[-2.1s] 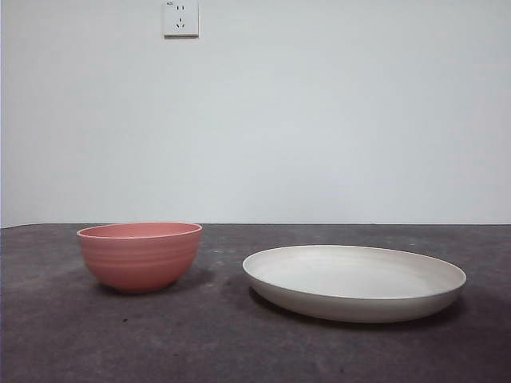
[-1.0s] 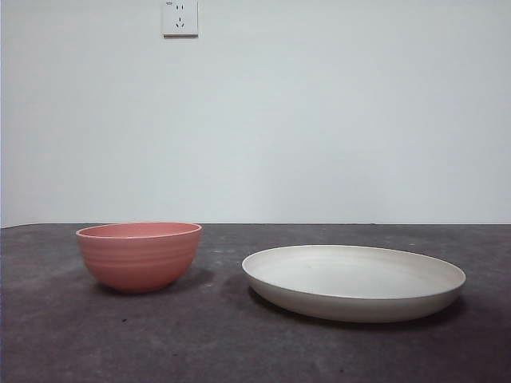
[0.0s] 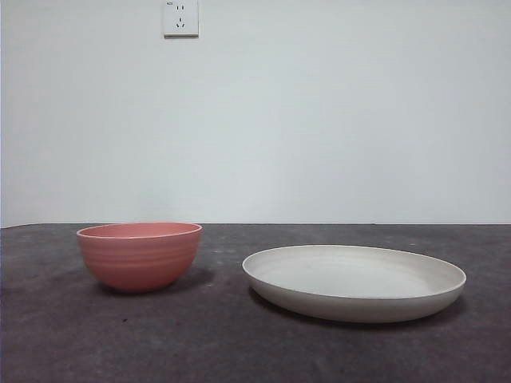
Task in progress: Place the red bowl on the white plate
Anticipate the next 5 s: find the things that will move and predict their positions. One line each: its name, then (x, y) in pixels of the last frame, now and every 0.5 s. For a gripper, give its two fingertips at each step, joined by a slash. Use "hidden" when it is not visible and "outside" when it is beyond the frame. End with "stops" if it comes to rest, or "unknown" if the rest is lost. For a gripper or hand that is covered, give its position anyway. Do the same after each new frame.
red bowl: (140, 256) (140, 256) (140, 256) (140, 256) (140, 256) (140, 256) (140, 256) (140, 256) (130, 256) (222, 193) (322, 232)
left gripper: outside outside outside outside (0, 80)/(18, 35) (1, 109)/(25, 67) (44, 175)/(121, 147) (53, 247)/(122, 232) (72, 248)/(92, 249) (171, 180)/(182, 180) (267, 218)/(277, 217)

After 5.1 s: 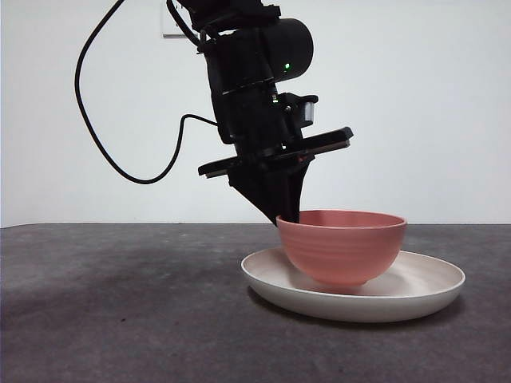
red bowl: (342, 247) (333, 258) (333, 258) (333, 258) (333, 258) (333, 258) (333, 258) (331, 258) (309, 235) (256, 228) (199, 254)
white plate: (354, 283) (354, 283) (354, 283) (354, 283) (354, 283) (354, 283) (354, 283) (352, 283) (329, 260) (272, 252) (212, 279)
left gripper: (285, 232)/(295, 232) (283, 237)/(305, 232) (223, 180)/(294, 166) outside outside outside outside outside outside outside outside
right gripper: outside outside outside outside outside (451, 70)/(509, 112) (428, 153)/(484, 195) (419, 249)/(451, 273) (406, 258)/(415, 263) (353, 247)/(362, 251) (298, 272)/(311, 277)

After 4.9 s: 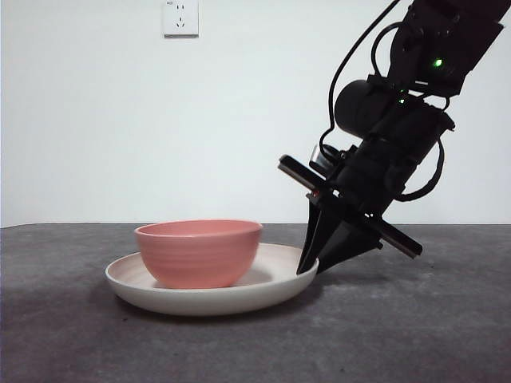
right gripper: (299, 274)/(309, 276) (287, 255)/(328, 278) (314, 110)/(390, 152) outside outside outside outside outside outside outside outside

